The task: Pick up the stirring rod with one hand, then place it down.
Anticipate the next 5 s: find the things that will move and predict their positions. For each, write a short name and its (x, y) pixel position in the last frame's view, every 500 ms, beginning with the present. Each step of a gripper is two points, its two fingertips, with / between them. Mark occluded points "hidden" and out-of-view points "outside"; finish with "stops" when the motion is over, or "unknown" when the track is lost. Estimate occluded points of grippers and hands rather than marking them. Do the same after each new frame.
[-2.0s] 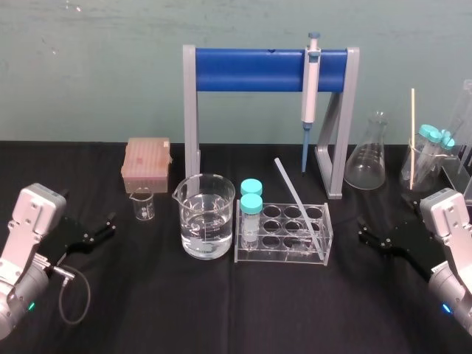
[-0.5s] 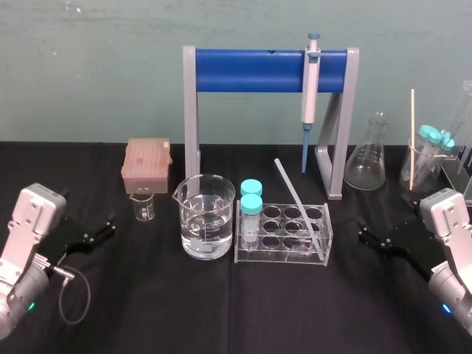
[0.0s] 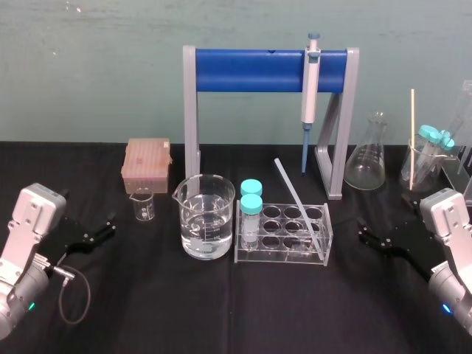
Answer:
white stirring rod: (300, 209) (300, 209) (300, 209) (300, 209) (300, 209) (300, 209) (300, 209) (300, 209) (301, 208) (303, 198) (300, 154)
robot's right gripper: (358, 221)/(398, 201) (362, 217)/(402, 197) (357, 190)/(394, 169) (317, 181)/(346, 153) (283, 189)/(308, 159) (268, 198)/(289, 170) (267, 199)/(288, 172) (268, 196)/(286, 173) (275, 189)/(282, 180) (280, 186)/(282, 184) (285, 144)/(287, 142)

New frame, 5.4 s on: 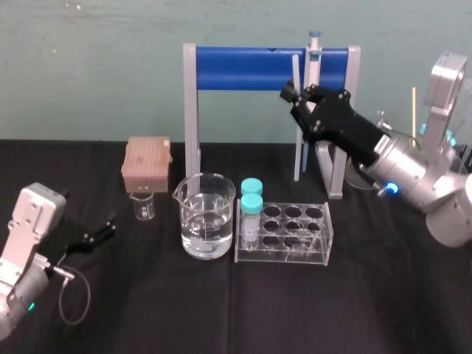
white stirring rod: (297, 118) (309, 142) (320, 165) stops
robot's right gripper: (281, 92)/(284, 89) (292, 139)/(295, 136) (304, 142)/(307, 139) stops

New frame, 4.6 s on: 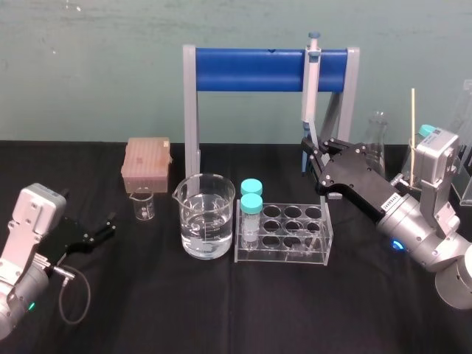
white stirring rod: (319, 166) (319, 167) (318, 168) (316, 171) (312, 176) (307, 185) (304, 192) (303, 199) (303, 205) stops
robot's right gripper: (302, 142)/(306, 140) (302, 142)/(306, 140) (302, 144)/(305, 141) (301, 145)/(304, 143) (295, 151)/(298, 148) (289, 160)/(292, 157) (286, 172)/(289, 170) (286, 179)/(289, 176) (286, 178)/(289, 176) (277, 182)/(293, 168) (272, 185)/(300, 160)

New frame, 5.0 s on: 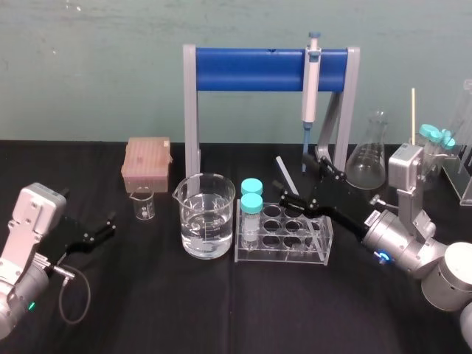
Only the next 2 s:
robot's right gripper: (272, 185)/(300, 160) (316, 134)/(356, 115) (341, 181)/(378, 171) stops

